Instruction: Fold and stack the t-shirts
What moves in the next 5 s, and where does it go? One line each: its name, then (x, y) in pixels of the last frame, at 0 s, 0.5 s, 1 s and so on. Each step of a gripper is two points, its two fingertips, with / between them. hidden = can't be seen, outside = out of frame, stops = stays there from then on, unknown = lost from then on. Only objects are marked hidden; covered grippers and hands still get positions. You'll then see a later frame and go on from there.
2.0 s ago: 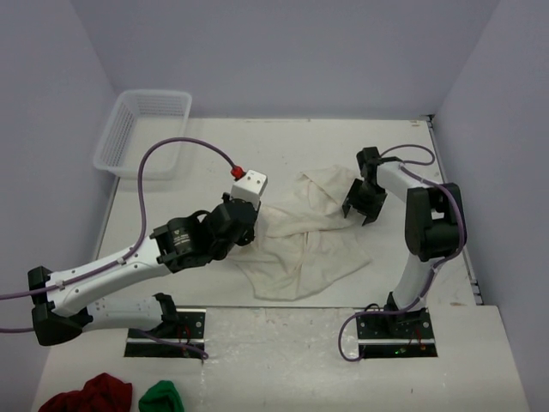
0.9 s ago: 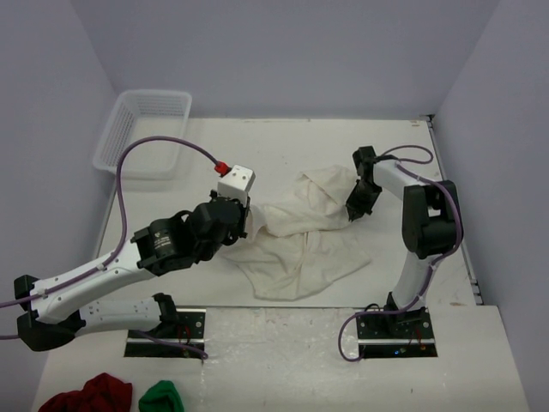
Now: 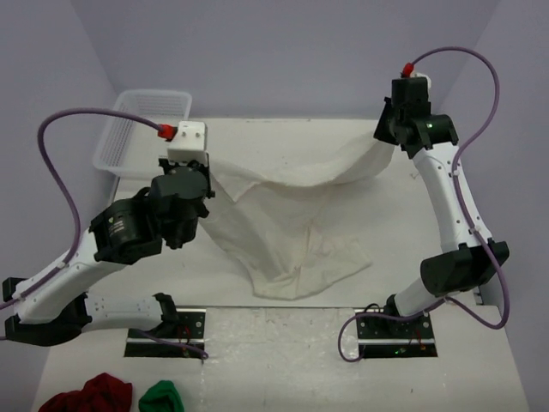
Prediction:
white t-shirt: (293, 215) (293, 176) (305, 176) (282, 185) (285, 205) (297, 228) (309, 209) (310, 188) (290, 155) (282, 187) (304, 210)
robot's left gripper: (200, 158)/(200, 158) (122, 110)/(122, 110) (85, 77)/(85, 77) (128, 71)/(128, 71) (17, 99)/(17, 99) (185, 58)/(185, 58) (245, 125)/(245, 125) (236, 106)/(236, 106) (145, 46)/(145, 46) (161, 3)/(161, 3) (241, 133)/(241, 133)
robot's right gripper: (383, 132)/(383, 132) (433, 79)/(433, 79) (472, 107)/(472, 107) (462, 104)/(462, 104) (510, 150)/(510, 150) (442, 115)/(442, 115) (376, 130)/(376, 130) (378, 134)/(378, 134) (452, 92)/(452, 92) (449, 118)/(449, 118) (383, 145)/(383, 145)

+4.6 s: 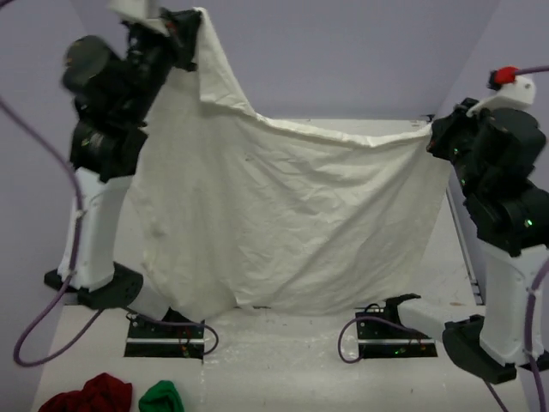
white t-shirt: (281, 197) (308, 212) (315, 210) (316, 205) (316, 210) (317, 212) (317, 214) (316, 219) (316, 222) stops
robot's left gripper: (202, 12)/(202, 12) (237, 136)/(237, 136) (233, 117)/(233, 117) (241, 106)/(241, 106) (262, 136)/(262, 136) (275, 150)/(275, 150) (277, 166)/(277, 166) (260, 168)/(260, 168) (257, 188)/(257, 188) (247, 185)/(247, 185) (243, 197)/(243, 197)
robot's right gripper: (434, 119)/(434, 119) (383, 147)/(383, 147) (391, 134)/(391, 134) (398, 128)/(398, 128) (395, 142)/(395, 142) (393, 146)/(393, 146) (392, 148)/(392, 148) (394, 163)/(394, 163) (396, 178)/(396, 178) (400, 186)/(400, 186) (386, 192)/(407, 200)

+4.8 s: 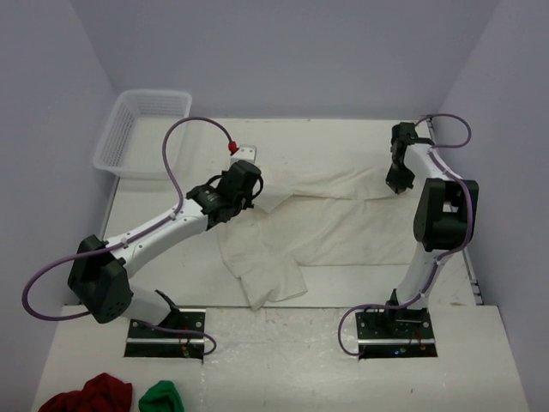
robot's left gripper: (243, 194)/(243, 194) (236, 203)/(253, 204) (239, 183)/(239, 183) (238, 166)/(238, 166) (243, 169)/(243, 169) (236, 173)/(236, 173) (225, 172)/(225, 172) (214, 169)/(218, 168) (248, 176)/(257, 176) (229, 233)/(241, 234) (237, 228)/(250, 230)
robot's right gripper: (399, 193)/(399, 193) (387, 178)/(411, 187) (392, 155)/(392, 155) (385, 157)/(385, 157) (389, 161)/(389, 161) (390, 172)/(390, 172) (390, 171)/(390, 171) (386, 158)/(386, 159) (359, 150)/(372, 152) (364, 162)/(377, 163) (360, 165)/(373, 166)

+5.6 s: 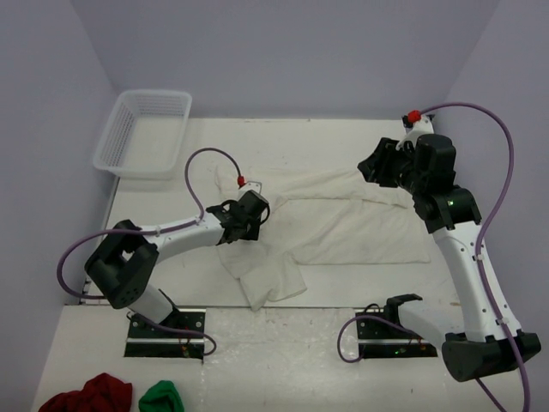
robot's left gripper: (241, 230)/(253, 231) (255, 212)/(255, 212) (228, 165)/(228, 165) (228, 177)/(248, 178) (253, 175)/(254, 175) (258, 196)/(261, 197) (259, 195)/(264, 196) (261, 193)/(264, 193) (262, 192)/(262, 192) (265, 183)/(265, 183) (282, 212)/(282, 212)
robot's right gripper: (360, 164)/(373, 165) (357, 167)/(370, 168) (354, 168)/(367, 169) (351, 170)/(363, 172) (349, 172)/(361, 173) stops

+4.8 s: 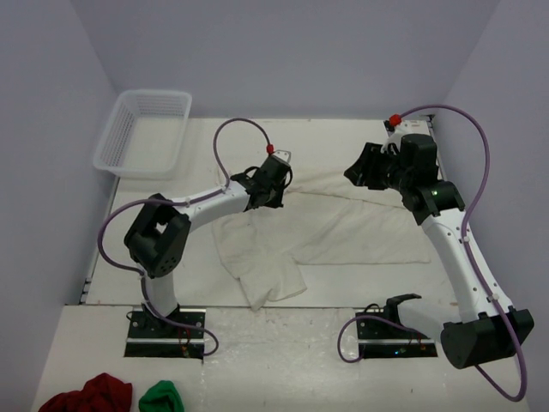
robot's left gripper: (277, 201)/(277, 201) (272, 207)/(275, 208) (258, 199)/(263, 200) (259, 200)/(264, 201) (260, 201)/(265, 202) (262, 202)/(268, 203) (266, 202)/(266, 202) (274, 201)/(274, 201) (287, 223)/(294, 225) (266, 205)/(266, 205) (223, 206)/(234, 205)
robot's right gripper: (346, 172)/(358, 173) (346, 172)/(359, 173) (347, 171)/(360, 172) (347, 171)/(360, 172) (346, 171)/(359, 172) (346, 172)/(359, 172) (346, 172)/(359, 173) (344, 172)/(357, 173) (344, 172)/(357, 173) (345, 177)/(345, 177) (338, 181)/(338, 181)

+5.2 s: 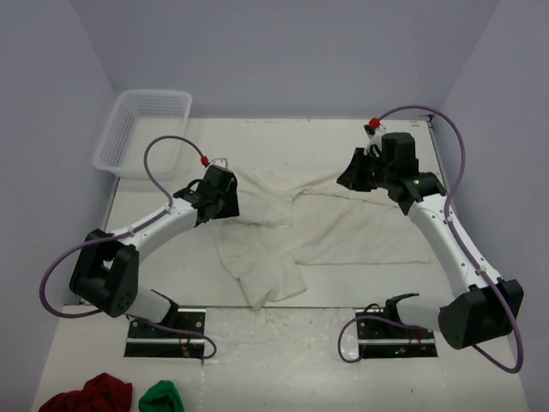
robot's left gripper: (220, 211)/(235, 210) (233, 213)/(244, 211) (245, 204)/(245, 204) (262, 177)/(262, 177) (255, 174)/(257, 173) (254, 171)/(257, 170) (250, 182)/(253, 181) (250, 188)/(254, 187) (252, 185)/(255, 184) (257, 184)/(257, 184) (250, 188)/(250, 188)
robot's right gripper: (338, 180)/(338, 180) (339, 178)/(339, 178) (339, 178)/(340, 178) (328, 184)/(331, 184) (284, 185)/(295, 184) (277, 199)/(286, 198) (278, 207)/(288, 205) (278, 207)/(288, 205) (278, 207)/(288, 205) (281, 208)/(291, 206) (290, 188)/(310, 185)

